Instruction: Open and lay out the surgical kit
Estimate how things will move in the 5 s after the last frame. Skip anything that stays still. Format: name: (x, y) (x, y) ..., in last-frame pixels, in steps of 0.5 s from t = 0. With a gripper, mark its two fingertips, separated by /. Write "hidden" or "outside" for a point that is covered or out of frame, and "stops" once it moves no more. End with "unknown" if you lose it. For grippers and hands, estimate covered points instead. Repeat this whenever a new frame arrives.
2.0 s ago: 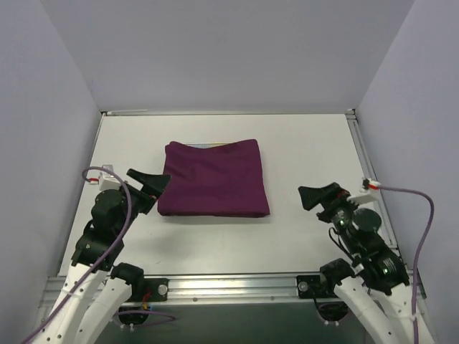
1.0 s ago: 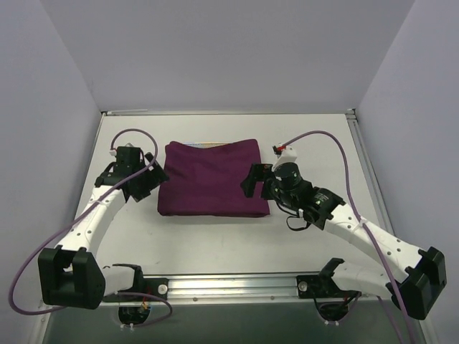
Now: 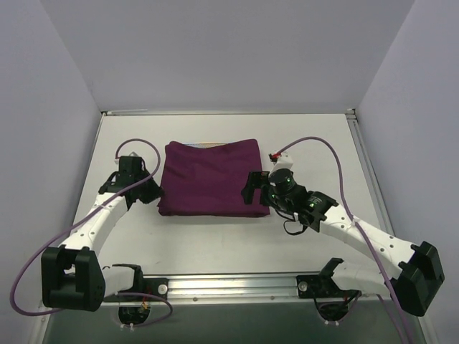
purple cloth wrap: (213, 180) (213, 180) (213, 180) (213, 180) (219, 180) (238, 181) (256, 181) stops
robot's left gripper: (163, 193)/(163, 193) (169, 183)/(169, 182) (175, 178)/(175, 178) (175, 178)/(175, 178) (148, 175)/(162, 162) (177, 180)/(190, 173) (219, 181)/(238, 182) (250, 193)/(264, 199) (251, 194)/(264, 199) (253, 196)/(269, 203) (254, 196)/(265, 201)
robot's right gripper: (242, 193)/(265, 193) (197, 199)/(219, 187) (177, 210)/(195, 191) (178, 198)/(189, 188) (215, 164)/(215, 164) (329, 153)/(330, 154) (321, 155)/(344, 168) (325, 146)/(349, 159) stops

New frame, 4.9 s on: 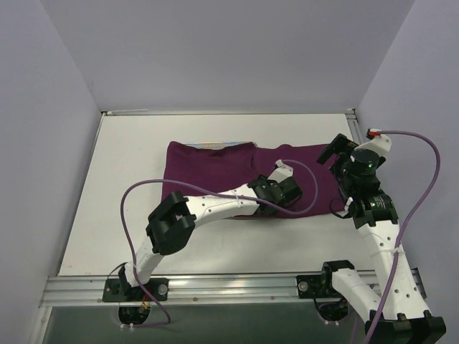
purple cloth wrap: (258, 181) (258, 181) (260, 182) (234, 176) (226, 182) (222, 185) (222, 184) (223, 181) stops
robot's left gripper: (254, 196)/(267, 202) (256, 196)/(260, 197) (246, 180)/(246, 180) (93, 161)/(93, 161) (90, 191)/(110, 176) (120, 187)/(136, 179) (125, 185)/(142, 179) (125, 182)/(142, 176) (120, 179)/(139, 171) (130, 177)/(148, 169) (130, 180)/(149, 171)
robot's right gripper: (324, 149)/(348, 161) (324, 150)/(347, 163) (313, 155)/(336, 165) (287, 145)/(307, 154) (277, 152)/(297, 160) (286, 164)/(307, 171) (294, 168)/(314, 174) (305, 158)/(324, 165) (286, 129)/(304, 140) (267, 137)/(282, 149) (262, 145)/(274, 155)

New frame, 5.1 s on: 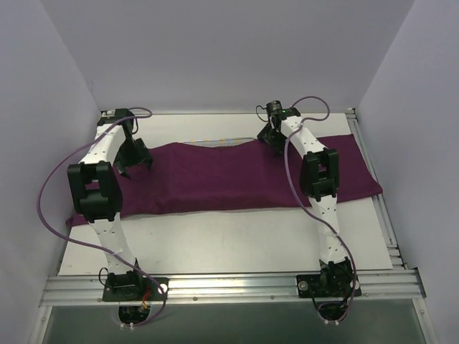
purple cloth wrap: (224, 178) (224, 178) (224, 180) (230, 183) (233, 188) (234, 188) (234, 188) (234, 188) (234, 189) (236, 189) (238, 191)
robot's left gripper: (130, 180)/(149, 171) (130, 179)/(149, 170) (130, 176)/(149, 167) (116, 175)/(135, 161) (119, 171)/(139, 158) (130, 167)/(148, 157) (136, 169)/(154, 159) (136, 169)/(155, 159) (136, 168)/(155, 158) (136, 169)/(154, 160) (135, 172)/(154, 163)
robot's right gripper: (263, 146)/(274, 154) (270, 144)/(271, 145) (277, 154)/(277, 154) (297, 216)/(297, 216) (294, 222)/(314, 232) (313, 160)/(325, 165) (310, 158)/(321, 164) (311, 163)/(321, 170) (316, 172)/(316, 172) (362, 187)/(362, 187) (346, 207)/(367, 228)

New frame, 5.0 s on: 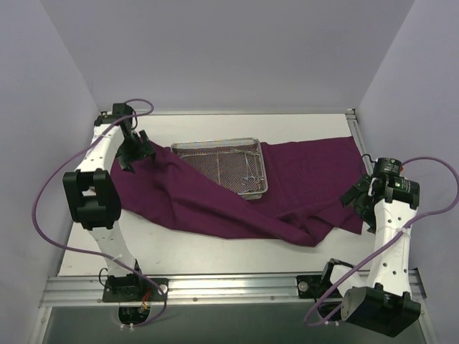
purple cloth wrap: (238, 191) (238, 191) (238, 191) (238, 191) (238, 191) (235, 191) (226, 202) (225, 202) (225, 202) (224, 200) (223, 198)
robot's left gripper: (135, 172)/(154, 163) (150, 155)/(168, 148) (155, 158)/(170, 152) (162, 158)/(165, 157) (159, 163)/(159, 163) (116, 207)/(118, 205) (102, 222)/(115, 203) (130, 166)/(150, 158) (137, 175)/(153, 168) (111, 182)/(125, 171) (111, 164)/(130, 154)
robot's right gripper: (346, 207)/(367, 228) (338, 191)/(358, 210) (338, 186)/(358, 205) (337, 185)/(357, 204) (322, 175)/(343, 190) (279, 164)/(301, 171) (273, 168)/(295, 175) (277, 154)/(298, 161) (277, 168)/(298, 172) (285, 152)/(304, 158) (287, 149)/(306, 155)

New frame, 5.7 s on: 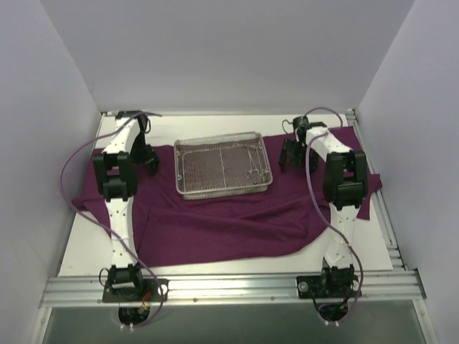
purple cloth wrap: (222, 196) (222, 190) (220, 184) stops
robot's left gripper: (134, 180)/(153, 174) (137, 168)/(154, 160) (123, 164)/(141, 155) (130, 184)/(150, 178) (132, 188)/(150, 184) (134, 192)/(148, 189) (138, 193)/(143, 192) (137, 192)/(142, 192) (136, 191)/(142, 190) (139, 190)/(139, 190) (103, 202)/(103, 202)
robot's right gripper: (284, 169)/(304, 174) (278, 163)/(297, 170) (274, 157)/(293, 164) (281, 149)/(303, 157) (288, 166)/(310, 174) (288, 166)/(310, 174) (288, 169)/(309, 177) (287, 170)/(309, 178) (287, 171)/(308, 179) (286, 172)/(307, 180) (267, 173)/(289, 177)

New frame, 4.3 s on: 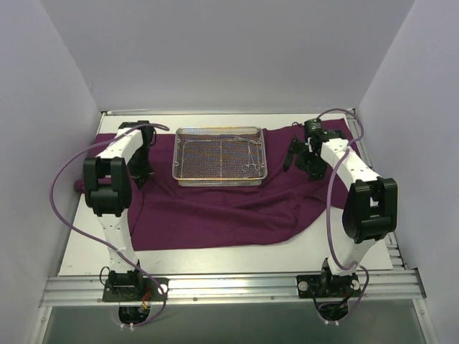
purple cloth wrap: (220, 184) (220, 184) (216, 186) (213, 189) (212, 190) (212, 190) (215, 191) (221, 192) (223, 194) (226, 195) (229, 195)
robot's left gripper: (139, 189)/(140, 189) (131, 194)/(131, 194) (85, 224)/(86, 223) (61, 241)/(76, 215) (128, 192)/(146, 179) (138, 186)/(153, 176) (136, 188)/(151, 178) (128, 189)/(146, 178) (122, 178)/(144, 170) (128, 178)/(149, 174) (137, 169)/(158, 166)
robot's right gripper: (286, 172)/(307, 180) (279, 173)/(300, 180) (253, 176)/(274, 178) (271, 169)/(294, 173) (319, 171)/(339, 182) (344, 189)/(344, 189) (360, 207)/(360, 207) (349, 160)/(362, 169) (291, 151)/(309, 154) (298, 151)/(315, 156) (312, 152)/(329, 158)

